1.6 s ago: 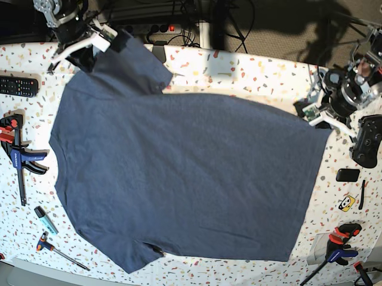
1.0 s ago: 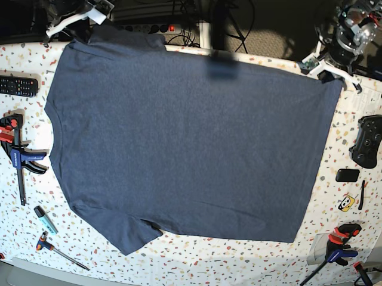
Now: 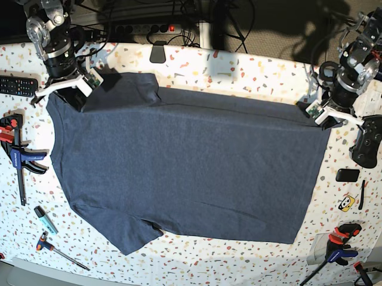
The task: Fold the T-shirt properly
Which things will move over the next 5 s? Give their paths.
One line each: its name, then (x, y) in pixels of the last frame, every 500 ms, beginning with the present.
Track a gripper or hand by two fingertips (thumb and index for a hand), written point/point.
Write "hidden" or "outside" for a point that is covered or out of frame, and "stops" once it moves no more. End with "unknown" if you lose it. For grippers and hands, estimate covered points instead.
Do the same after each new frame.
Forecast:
robot's left gripper: (323, 129)/(323, 129) (319, 145)/(318, 145) (321, 158)/(320, 158) (318, 163)/(317, 162) (331, 170)/(322, 163) (327, 167)/(318, 162) (321, 160)/(321, 160) (313, 143)/(313, 143) (306, 115)/(306, 115) (319, 126)/(319, 126) (331, 143)/(327, 132)
robot's right gripper: (84, 107)/(84, 107) (97, 120)/(96, 120) (102, 138)/(101, 138) (98, 137)/(98, 137) (96, 144)/(88, 151) (107, 138)/(103, 141) (94, 128)/(94, 129) (100, 108)/(100, 108) (100, 94)/(100, 94) (101, 94)/(101, 95) (104, 94)/(103, 94)

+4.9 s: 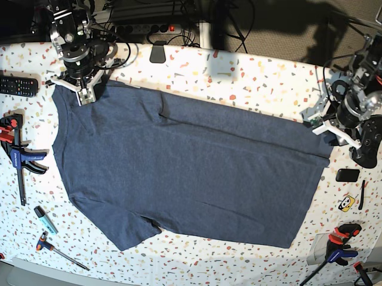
blue-grey T-shirt: (181, 166) (181, 166) (181, 166) (181, 166) (181, 166) (181, 166) (181, 166) (182, 161) (186, 148) (190, 136) (193, 128)
robot's left gripper: (331, 145)/(326, 134) (328, 141)/(325, 129) (325, 134)/(322, 125) (325, 143)/(322, 134) (325, 134)/(325, 133) (325, 136)/(325, 136) (324, 136)/(324, 136) (324, 136)/(324, 136) (333, 132)/(333, 131) (346, 115)/(346, 115) (347, 96)/(346, 96)
robot's right gripper: (103, 94)/(103, 94) (104, 93)/(103, 94) (104, 93)/(103, 93) (103, 93)/(103, 94) (97, 96)/(97, 96) (80, 82)/(80, 82) (87, 63)/(77, 77) (82, 69)/(77, 75) (79, 77)/(79, 77) (79, 57)/(79, 57) (73, 44)/(72, 45)

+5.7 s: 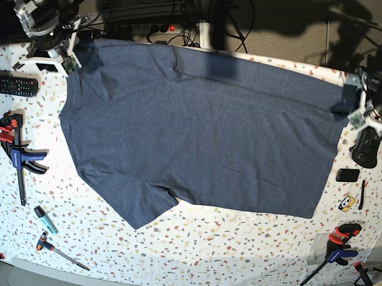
human hand: outside outside outside outside (0, 187)/(8, 184) outside outside (0, 198)/(7, 199) (0, 198)/(9, 200) (0, 183)/(10, 186) (0, 190)/(13, 190)
robot's left gripper: (362, 127)/(355, 114) (339, 186)/(329, 179) (321, 216)/(311, 214) (328, 206)/(318, 205) (331, 191)/(321, 190) (316, 186)/(311, 186) (313, 188)/(312, 188) (326, 196)/(316, 195) (330, 200)/(320, 201) (320, 189)/(311, 189) (332, 188)/(323, 187)
robot's right gripper: (73, 63)/(63, 71) (96, 113)/(86, 118) (100, 137)/(90, 141) (99, 133)/(89, 137) (99, 132)/(89, 136) (99, 132)/(89, 136) (100, 142)/(90, 146) (99, 139)/(89, 143) (99, 135)/(89, 139) stops

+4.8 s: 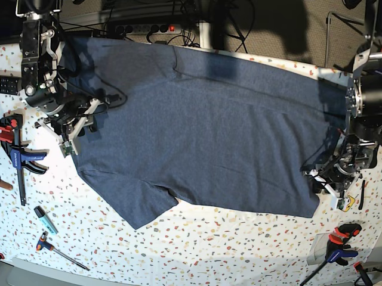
blue-grey T-shirt: (196, 127) (198, 128) (198, 128) (198, 128) (199, 129) (199, 129) (199, 129) (199, 129) (199, 129) (198, 138) (200, 132)
human hand: (0, 184)/(12, 188) (1, 199)/(15, 192) (0, 194)/(12, 198) (0, 181)/(13, 185) outside outside outside outside outside outside outside
robot's left gripper: (326, 189)/(317, 188) (338, 186)/(329, 185) (334, 195)/(325, 195) (329, 188)/(320, 188) (320, 183)/(319, 183) (316, 182)/(316, 182) (315, 183)/(314, 183) (315, 184)/(314, 184) (315, 184)/(314, 184) (317, 200)/(316, 200) (333, 188)/(332, 188)
robot's right gripper: (98, 134)/(89, 138) (98, 134)/(89, 138) (98, 134)/(89, 138) (98, 132)/(88, 136) (98, 132)/(88, 136) (100, 151)/(86, 156) (100, 194)/(84, 198) (94, 183)/(80, 186) (96, 184)/(95, 184) (102, 202)/(102, 203) (93, 181)/(92, 182)

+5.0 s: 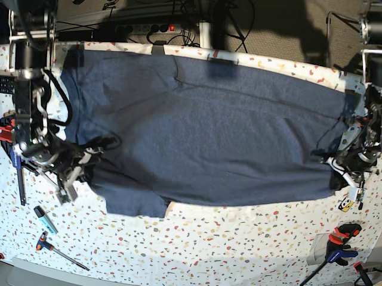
blue-grey T-shirt: (200, 132) (205, 111) (200, 102) (201, 102) (201, 102) (201, 103) (200, 103) (201, 103) (204, 102) stops
robot's left gripper: (333, 188)/(332, 188) (350, 172)/(349, 172) (346, 135)/(346, 135) (355, 139)/(341, 135) (357, 155)/(343, 151) stops
robot's right gripper: (93, 181)/(92, 182) (72, 146)/(71, 147) (81, 118)/(80, 118) (90, 144)/(74, 149) (116, 170)/(102, 174) (126, 156)/(112, 161) (123, 159)/(123, 159) (137, 151)/(137, 151) (161, 103)/(160, 103) (189, 78)/(189, 78) (194, 66)/(184, 80)

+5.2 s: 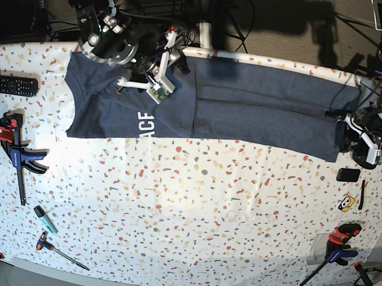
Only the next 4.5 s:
blue-grey T-shirt: (206, 101) (206, 101) (206, 101) (205, 101) (202, 101) (210, 105) (189, 101) (180, 100) (178, 100) (176, 100)
robot's left gripper: (355, 154)/(341, 151) (357, 142)/(344, 140) (353, 132)/(341, 131) (336, 125)/(324, 123) (332, 126)/(330, 125) (346, 145)/(344, 145) (297, 117)/(294, 116) (231, 106)/(228, 105) (219, 114)/(216, 112) (201, 114)/(189, 107)
robot's right gripper: (191, 73)/(180, 86) (137, 107)/(123, 116) (132, 110)/(118, 118) stops

